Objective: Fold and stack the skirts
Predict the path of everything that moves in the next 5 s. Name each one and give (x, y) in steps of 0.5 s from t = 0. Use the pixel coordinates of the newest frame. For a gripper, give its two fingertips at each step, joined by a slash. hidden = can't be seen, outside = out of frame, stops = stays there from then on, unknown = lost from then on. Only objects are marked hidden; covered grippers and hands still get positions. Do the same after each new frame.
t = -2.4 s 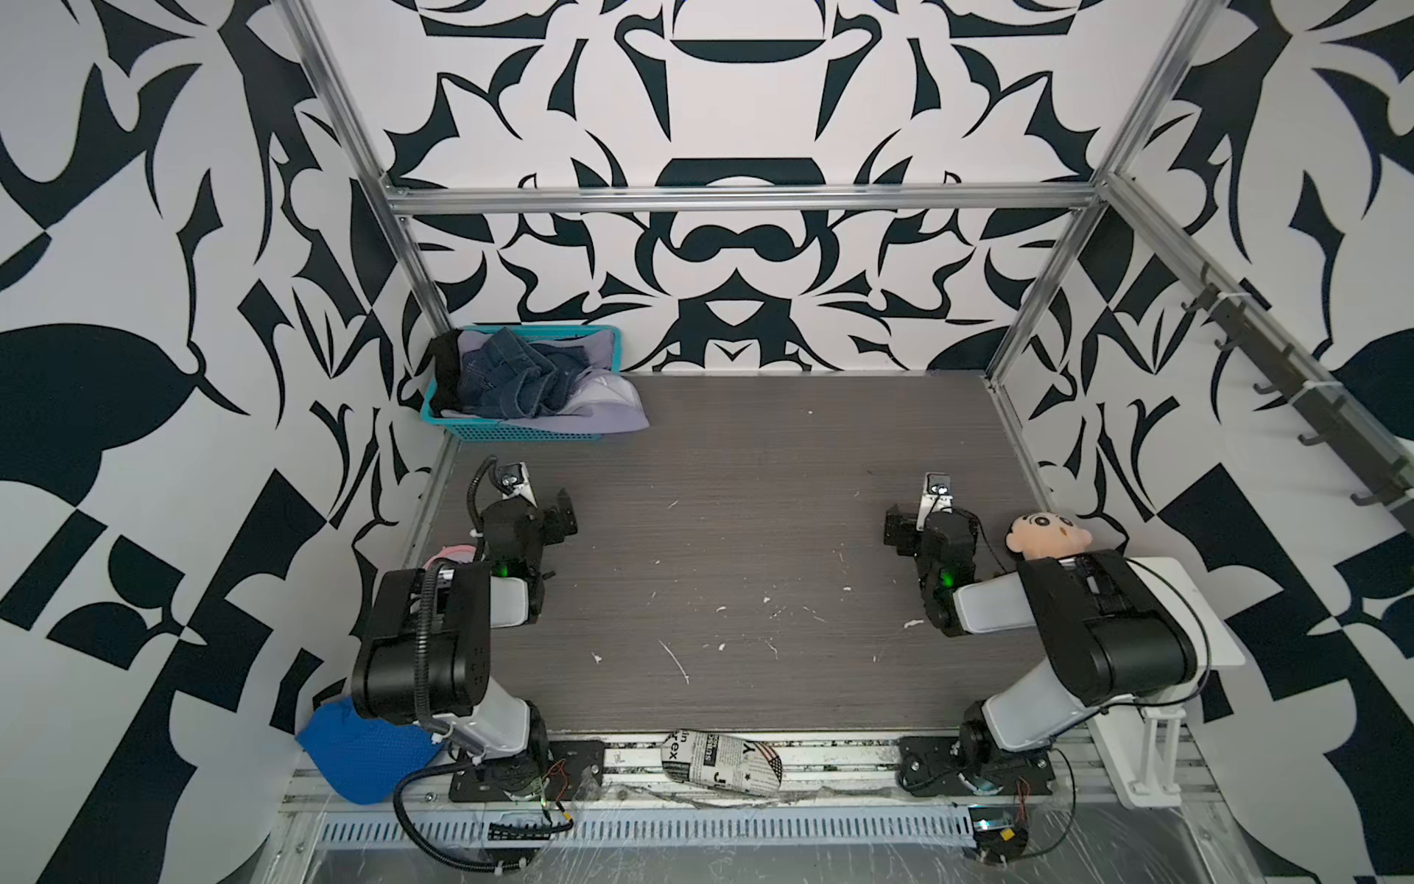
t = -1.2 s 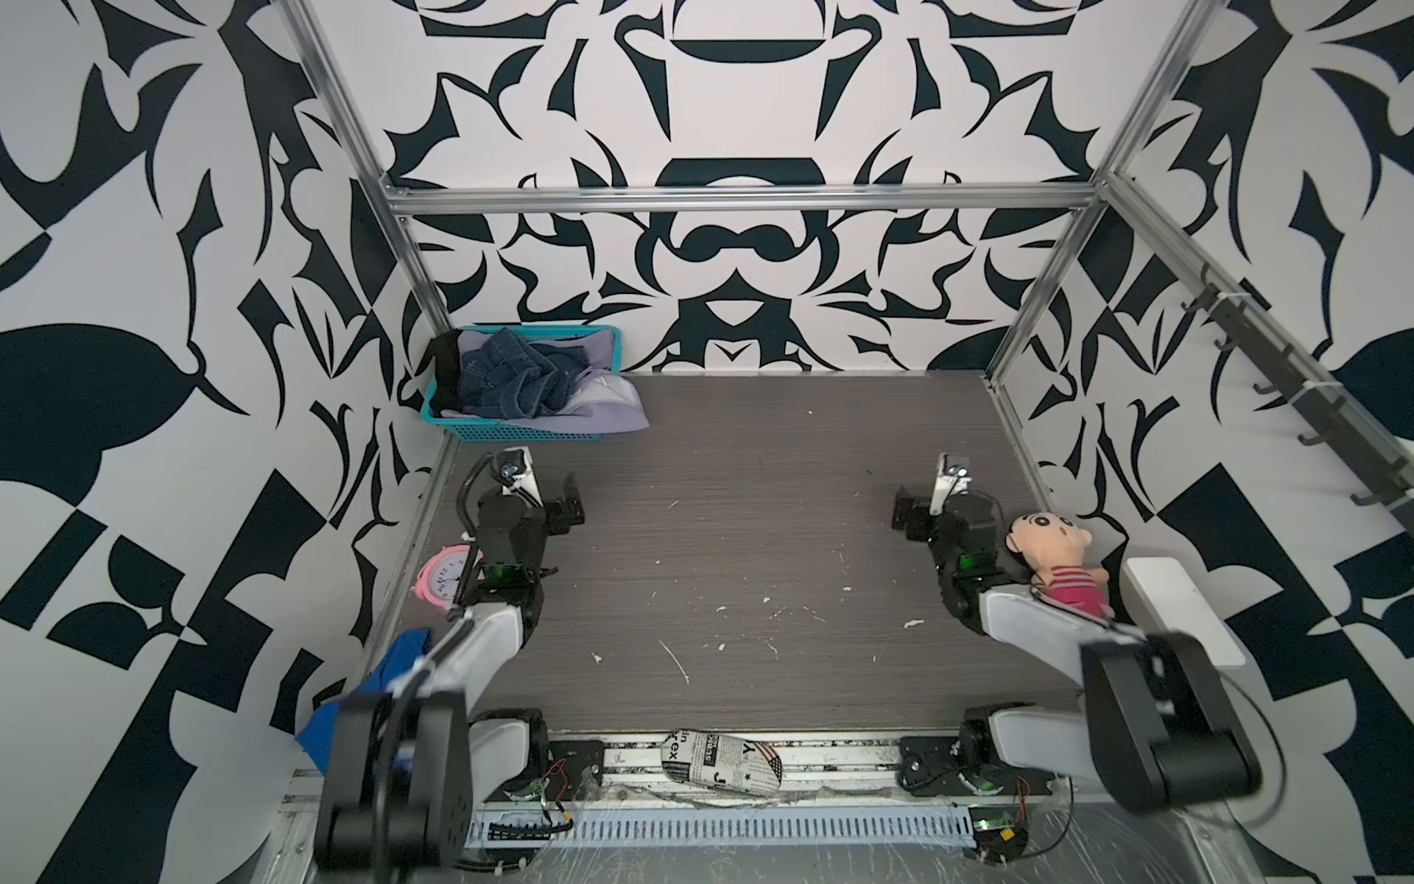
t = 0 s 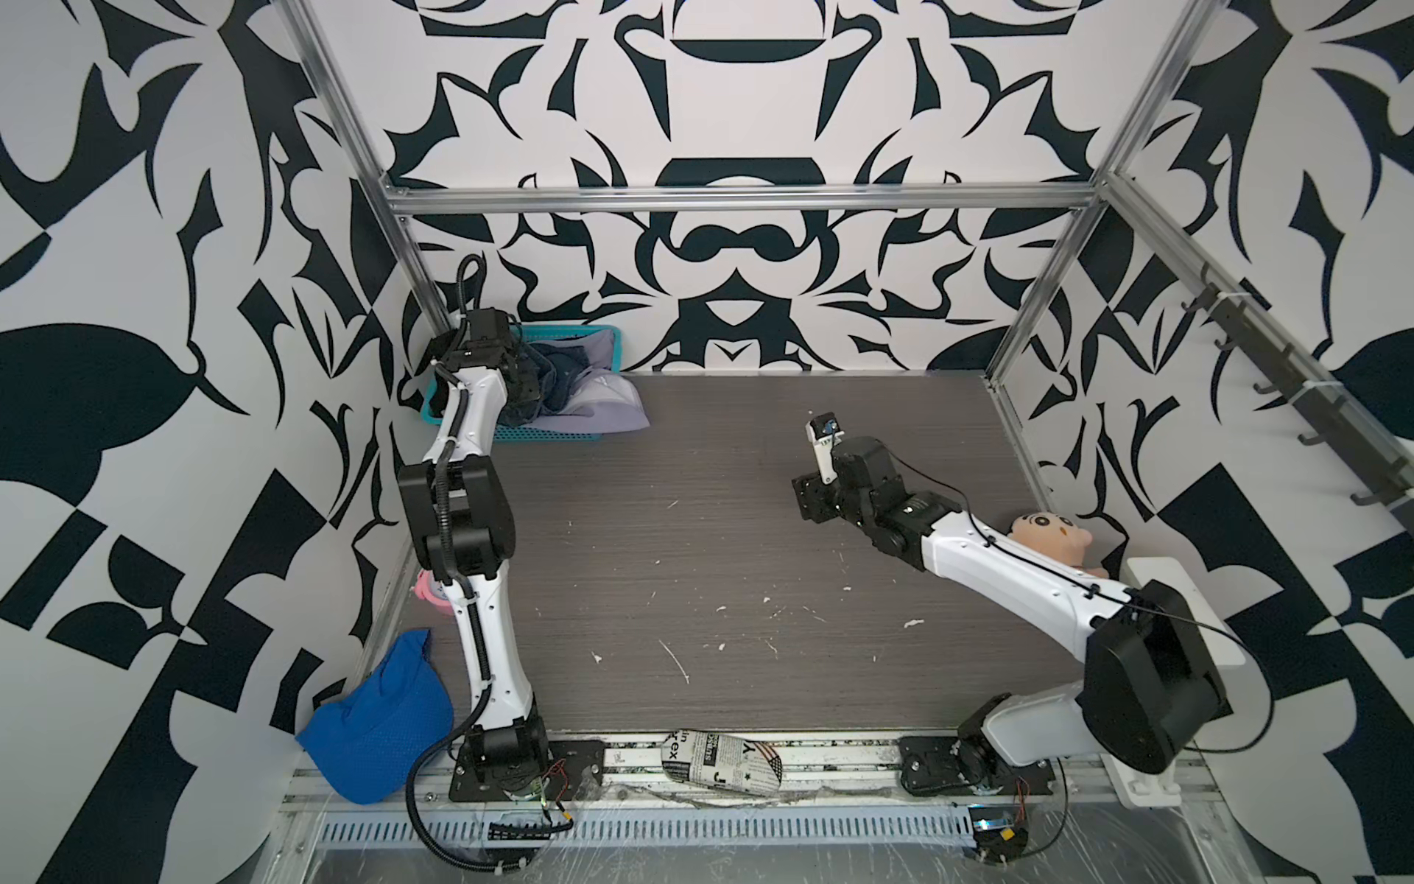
blue denim skirt: (526, 376) (511, 354) (617, 382) (671, 432) (669, 490) (667, 548) (674, 539) (669, 462) (563, 460) (645, 489) (694, 506)
left gripper: (508, 385)/(526, 385) (481, 270)/(491, 274) (540, 293)/(547, 301) (584, 347)/(591, 356) (605, 399)/(610, 408) (625, 451)/(630, 460) (612, 453)/(616, 462) (552, 462)/(557, 471) (526, 460)/(533, 469) (624, 457)/(636, 475) (649, 502)/(664, 531)
right gripper: (798, 486)/(822, 491) (788, 492)/(811, 496) (795, 471)/(818, 478) (777, 479)/(795, 488) (739, 510)/(751, 520) (700, 541)/(707, 552) (736, 484)/(738, 493) (751, 385)/(756, 393) (698, 329)/(703, 338) (781, 350)/(787, 369) (796, 408)/(806, 430)

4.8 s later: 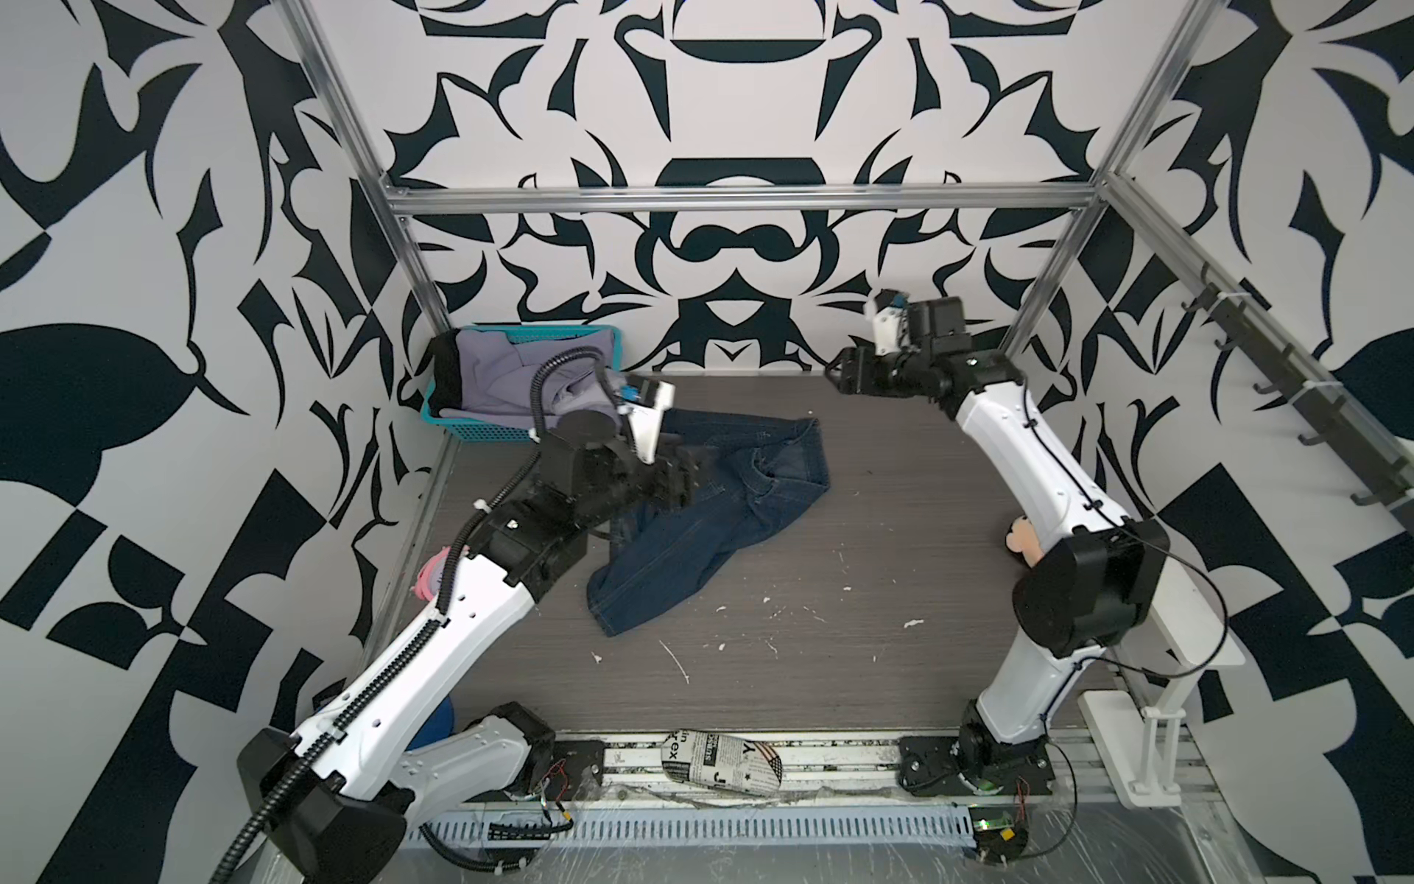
blue denim skirt: (694, 506) (694, 506) (694, 506) (694, 502) (687, 491) (699, 476) (723, 462) (732, 449) (737, 463) (747, 490) (748, 525)
left gripper: (683, 455)/(698, 480) (599, 572)/(612, 608) (608, 594)/(614, 628) (603, 606)/(608, 614) (586, 564)/(592, 575) (563, 503)/(570, 511) (546, 414)/(551, 423) (564, 345)/(567, 354) (592, 389)/(595, 398) (614, 497)/(618, 506) (616, 561)/(631, 571)
right gripper: (831, 362)/(837, 387) (745, 475)/(758, 495) (758, 462)/(771, 482) (756, 482)/(762, 488) (802, 433)/(806, 440) (844, 416)/(846, 423) (903, 385)/(904, 392) (909, 354)/(909, 361) (892, 400)/(893, 407) (891, 493)/(893, 499) (893, 543)/(901, 561)

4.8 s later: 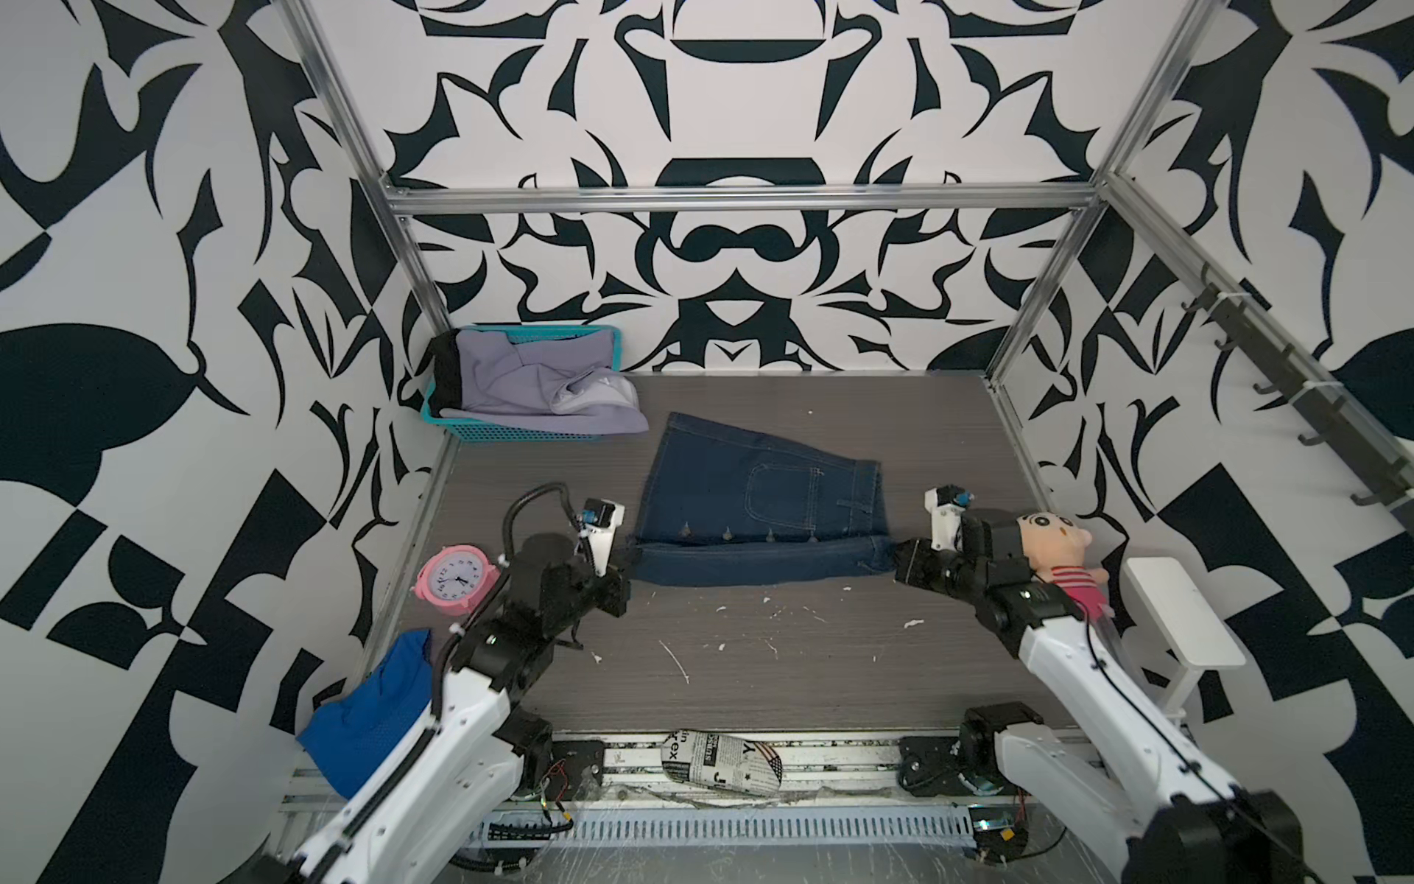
blue denim skirt: (753, 506) (741, 552) (738, 561) (737, 556) (736, 550) (736, 550) (735, 547) (731, 532) (729, 526) (728, 516) (727, 502)
left gripper: (627, 561)/(632, 570) (600, 560)/(630, 572) (640, 533)/(653, 548) (658, 505)/(664, 519) (665, 480)/(672, 491) (655, 480)/(662, 492) (641, 515)/(648, 526) (631, 517)/(638, 528) (643, 513)/(650, 523) (654, 489)/(661, 498) (650, 458)/(656, 468)
right gripper: (890, 548)/(893, 555) (898, 535)/(915, 569) (866, 511)/(875, 532) (844, 485)/(851, 498) (828, 460)/(835, 469) (832, 457)/(839, 465) (826, 527)/(832, 533) (812, 487)/(819, 493) (825, 465)/(832, 473) stops

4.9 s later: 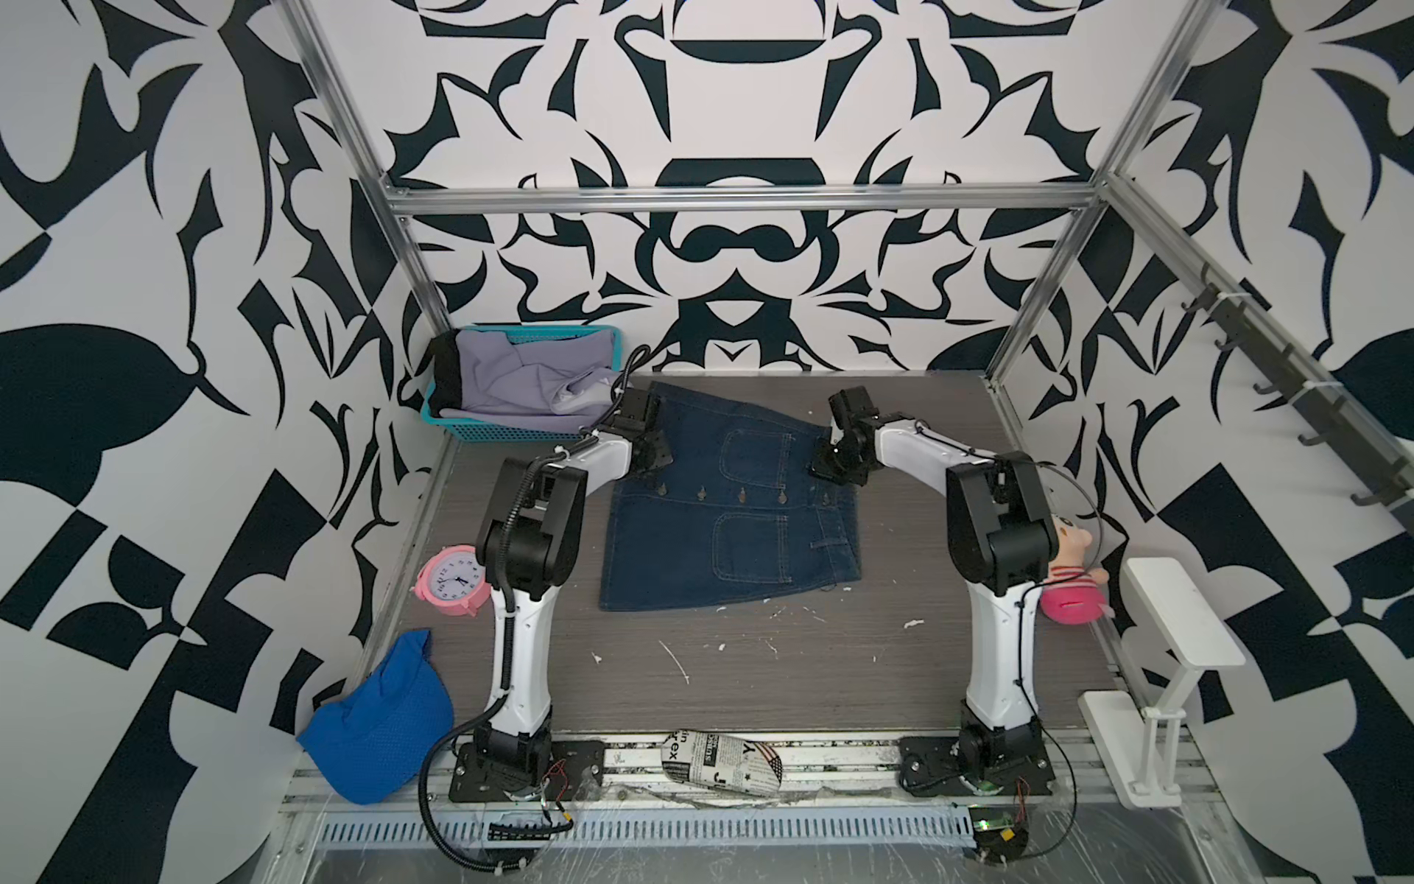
blue denim skirt: (727, 502) (727, 502) (727, 502) (727, 502) (727, 502) (727, 502) (729, 508) (736, 529) (737, 509) (738, 497) (740, 496)
left gripper: (654, 460)/(661, 469) (632, 453)/(639, 464) (597, 535)/(605, 566) (603, 580)/(614, 604) (609, 599)/(616, 611) (610, 603)/(615, 610) (607, 600)/(611, 606) (613, 602)/(618, 609) (621, 509)/(625, 516) (626, 463)/(630, 470) (627, 487)/(631, 494)
right gripper: (815, 466)/(822, 473) (828, 449)/(835, 457) (862, 541)/(862, 561) (848, 552)/(858, 577) (841, 558)/(856, 581) (841, 567)/(849, 578) (852, 574)/(857, 581) (869, 590)/(873, 596) (870, 543)/(873, 550) (869, 513)/(871, 520) (864, 510)/(866, 516)

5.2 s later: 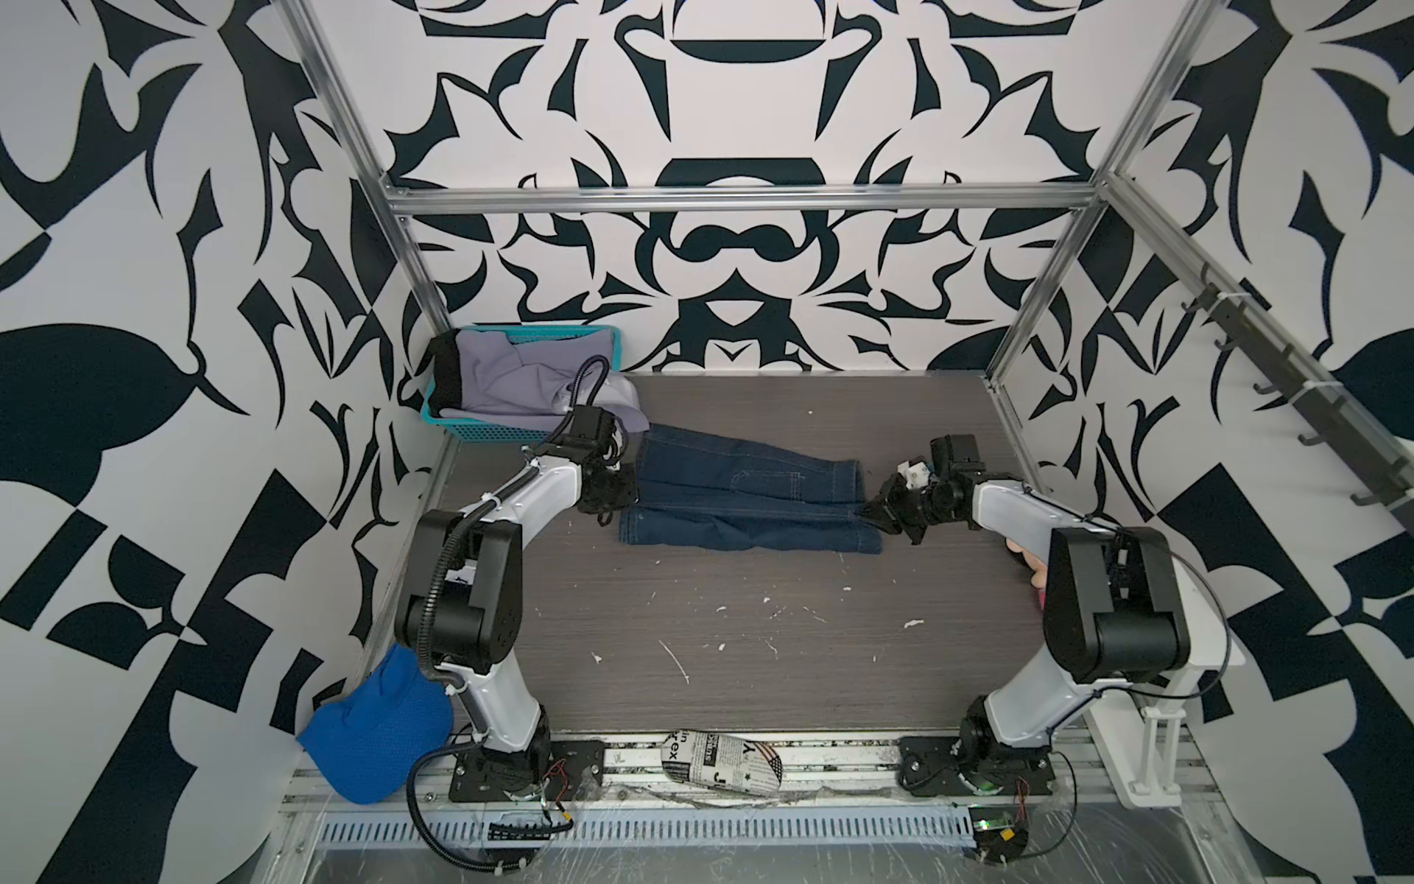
blue denim skirt: (740, 495) (740, 492) (740, 484) (740, 482) (740, 482) (741, 482) (744, 486) (739, 526) stops
left gripper: (627, 497)/(632, 504) (635, 464)/(639, 471) (650, 415)/(652, 422) (643, 381)/(645, 403) (658, 429)/(664, 445) (658, 495)/(664, 503) (654, 515)/(661, 523) (638, 551)/(644, 560) (661, 502)/(668, 513) (731, 494)/(738, 504) (775, 514)/(782, 523)
right gripper: (862, 508)/(864, 515) (860, 498)/(863, 505) (857, 473)/(859, 480) (859, 440)/(870, 460) (852, 457)/(860, 472) (842, 499)/(849, 508) (834, 509)/(841, 518) (847, 546)/(854, 555) (849, 497)/(863, 513) (857, 508)/(885, 532) (849, 530)/(878, 552)

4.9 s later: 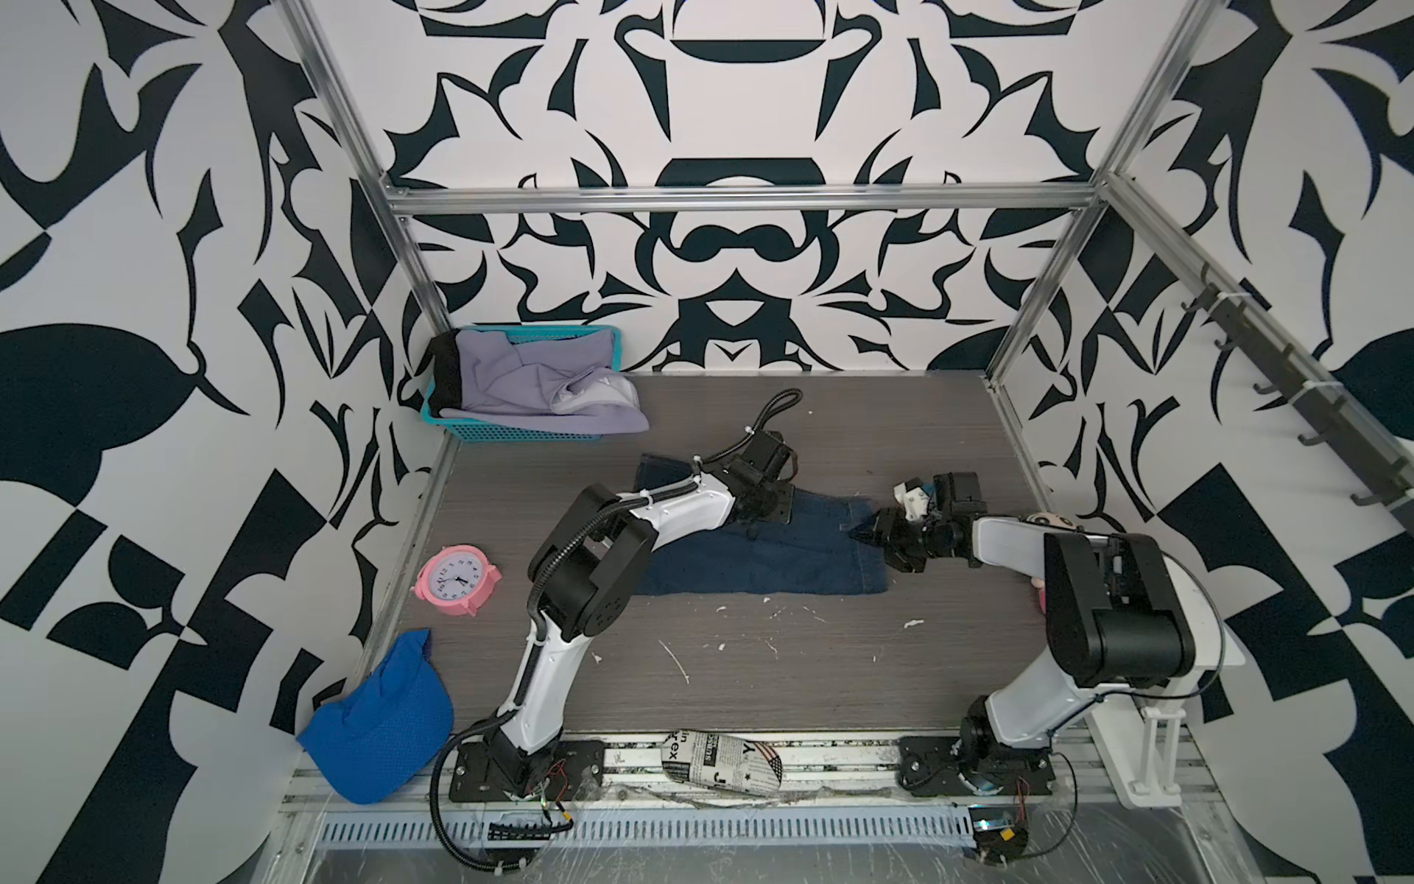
blue denim skirt: (738, 535) (736, 533) (738, 535) (749, 530) (742, 524) (720, 522) (716, 515) (711, 508) stops
left gripper: (775, 513)/(782, 522) (773, 519)/(780, 528) (734, 519)/(740, 528) (738, 539)/(745, 548) (740, 539)/(747, 548) (738, 541)/(744, 550) (669, 533)/(676, 541) (681, 548)/(687, 557) (674, 540)/(681, 549) (644, 520)/(650, 531) (646, 532)/(653, 542)
right gripper: (848, 528)/(881, 552) (853, 535)/(864, 548) (855, 539)/(859, 546) (864, 530)/(868, 537) (831, 488)/(835, 495) (771, 482)/(775, 488) (771, 466)/(775, 473) (756, 455)/(760, 462) (730, 462)/(736, 468) (720, 463)/(726, 470) (717, 459)/(723, 466)

